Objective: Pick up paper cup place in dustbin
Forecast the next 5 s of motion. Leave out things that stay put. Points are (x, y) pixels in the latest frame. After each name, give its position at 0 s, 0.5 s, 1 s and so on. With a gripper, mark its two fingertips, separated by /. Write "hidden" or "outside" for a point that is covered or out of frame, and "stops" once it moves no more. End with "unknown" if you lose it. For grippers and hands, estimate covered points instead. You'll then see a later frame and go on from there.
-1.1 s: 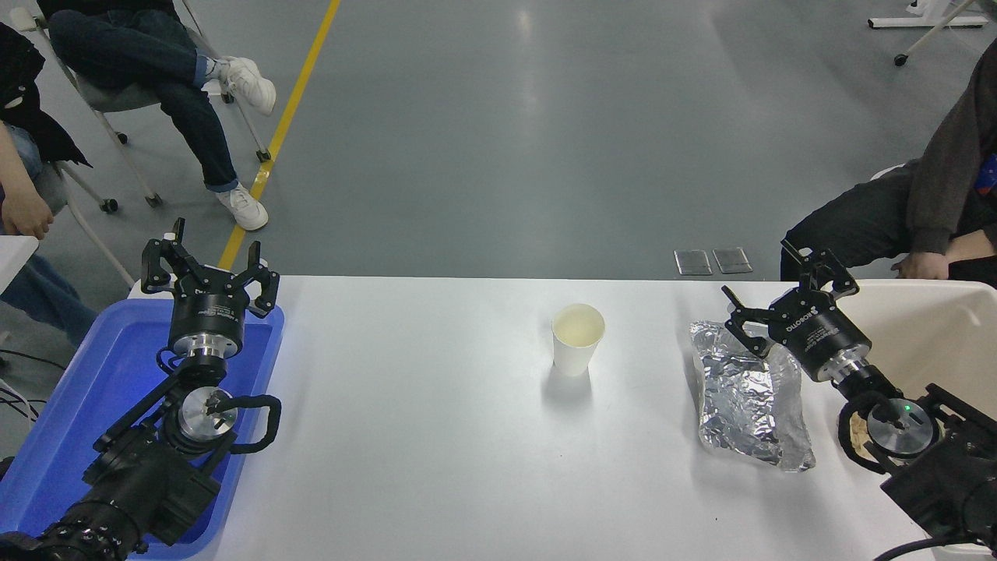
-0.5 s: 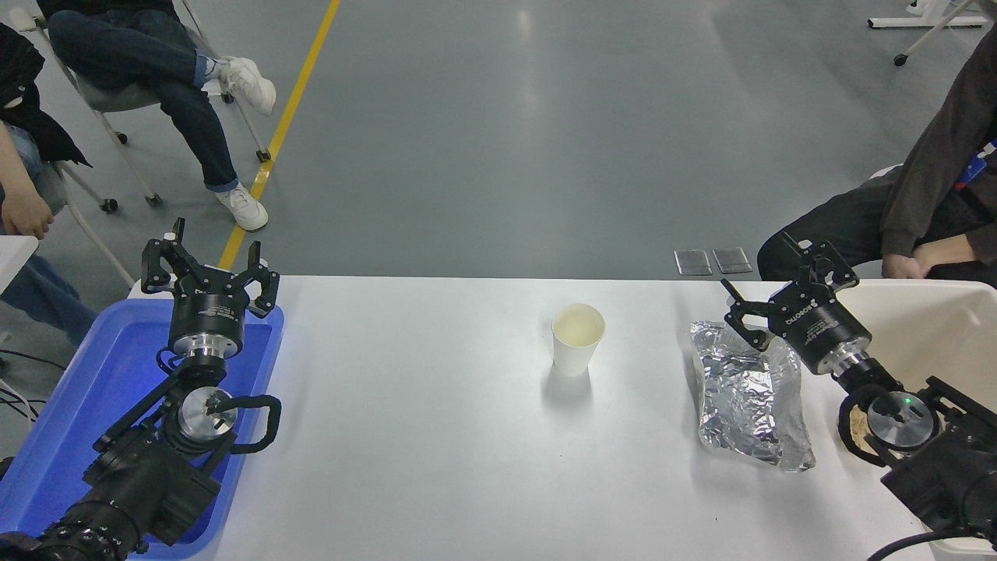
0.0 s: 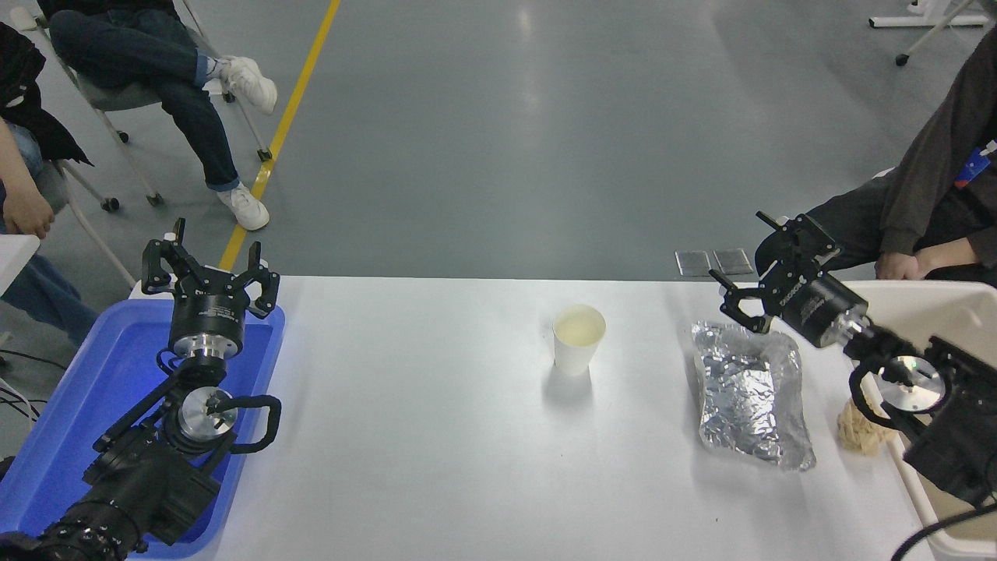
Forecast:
white paper cup: (576, 340) (576, 340) (576, 340) (576, 340) (576, 340) (576, 340) (576, 340) (576, 340) (576, 340) (574, 339) (577, 319)
robot's right gripper: (753, 215)/(713, 270) (729, 237)/(746, 296) (733, 324)/(801, 336) (717, 339)/(803, 336) (682, 315)/(776, 315) (645, 292)/(722, 286) (604, 263)/(667, 263) (574, 302)/(631, 307) (576, 328)/(623, 333) (596, 342)/(596, 342) (588, 329)/(588, 329)

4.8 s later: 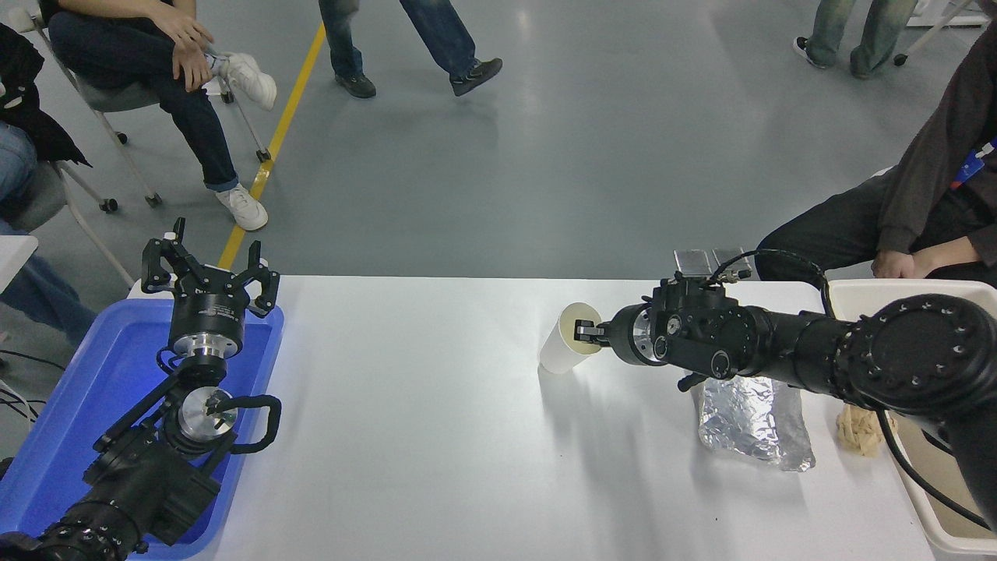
white paper cup: (570, 338) (587, 293) (640, 227) (718, 182) (878, 191) (977, 304) (968, 364) (950, 400) hidden hidden hidden
robot's right gripper: (594, 338)/(594, 338) (608, 287)/(608, 287) (682, 198)/(682, 198) (714, 167)/(714, 167) (922, 177)/(922, 177) outside outside (964, 381)/outside (930, 356)/outside (834, 294)/(905, 298) (701, 282)/(778, 276)

